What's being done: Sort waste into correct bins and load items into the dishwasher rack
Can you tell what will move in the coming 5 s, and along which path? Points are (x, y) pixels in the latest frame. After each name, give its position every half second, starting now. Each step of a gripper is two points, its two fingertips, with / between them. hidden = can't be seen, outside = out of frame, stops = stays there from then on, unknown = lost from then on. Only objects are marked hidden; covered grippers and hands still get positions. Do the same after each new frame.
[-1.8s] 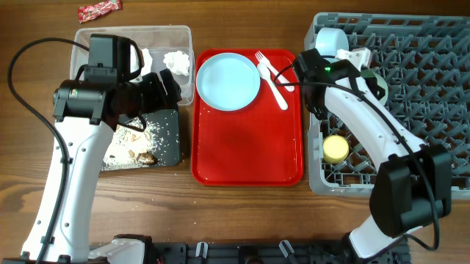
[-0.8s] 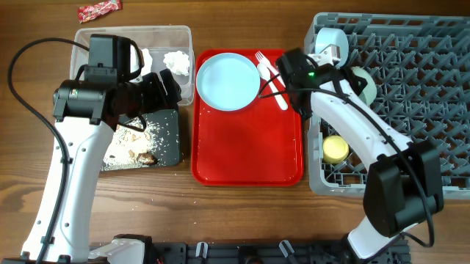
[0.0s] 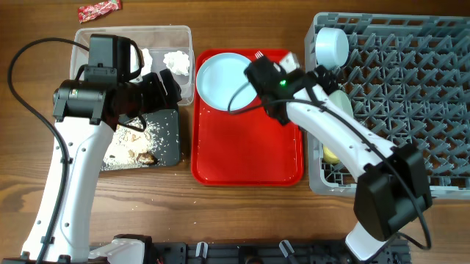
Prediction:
light blue plate: (228, 81) (228, 81) (224, 86) (219, 92) (247, 81) (330, 34) (402, 34) (387, 49) (380, 60) stops
robot's right gripper: (307, 94)/(335, 74) (232, 69)/(261, 62) (237, 91)/(254, 95) (250, 100)/(250, 100) (270, 88)/(270, 88) (403, 45)/(403, 46) (434, 39)/(435, 39) (398, 41)/(398, 41) (376, 47)/(415, 33) (270, 48)/(304, 32) (261, 74)/(284, 69)

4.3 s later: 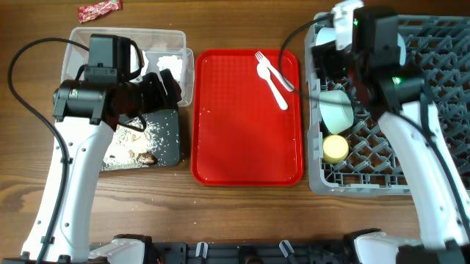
white plastic spoon: (272, 86) (272, 86) (272, 86) (274, 89) (276, 91) (352, 103) (379, 121) (368, 134) stops
white plastic fork: (275, 71) (275, 71) (275, 71) hidden hidden (284, 76) stops
robot's right gripper: (307, 51)/(349, 35) (261, 60)/(289, 53) (266, 89)/(283, 85) (275, 96)/(276, 96) (276, 99)/(278, 99) (350, 91)/(352, 92) (384, 121)/(386, 122) (368, 103)/(395, 124) (306, 57)/(337, 64) (272, 72)/(297, 73) (277, 80)/(289, 80)

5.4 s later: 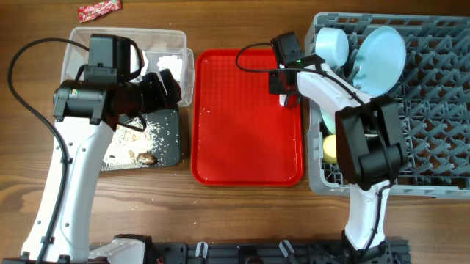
white plastic fork: (283, 80) hidden (388, 122) (380, 134) (376, 143) stops
robot's right gripper: (282, 85)/(285, 85) (294, 71)/(298, 71) (383, 102)/(386, 105) (379, 103)/(398, 135) (364, 92)/(401, 108) (356, 144)/(406, 138) (358, 138)/(409, 131) (330, 135)/(375, 120) (314, 142)/(353, 127) (310, 145)/(347, 131) (310, 145)/(347, 131)

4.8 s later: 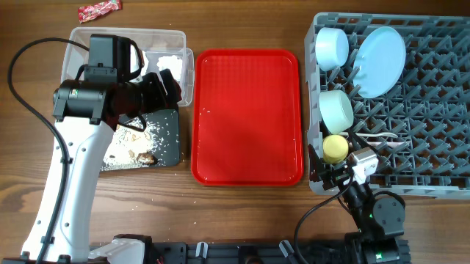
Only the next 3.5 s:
robot's left gripper: (143, 105)/(179, 90) (138, 97)/(175, 82) (119, 128)/(155, 118) (122, 141)/(158, 138) stops

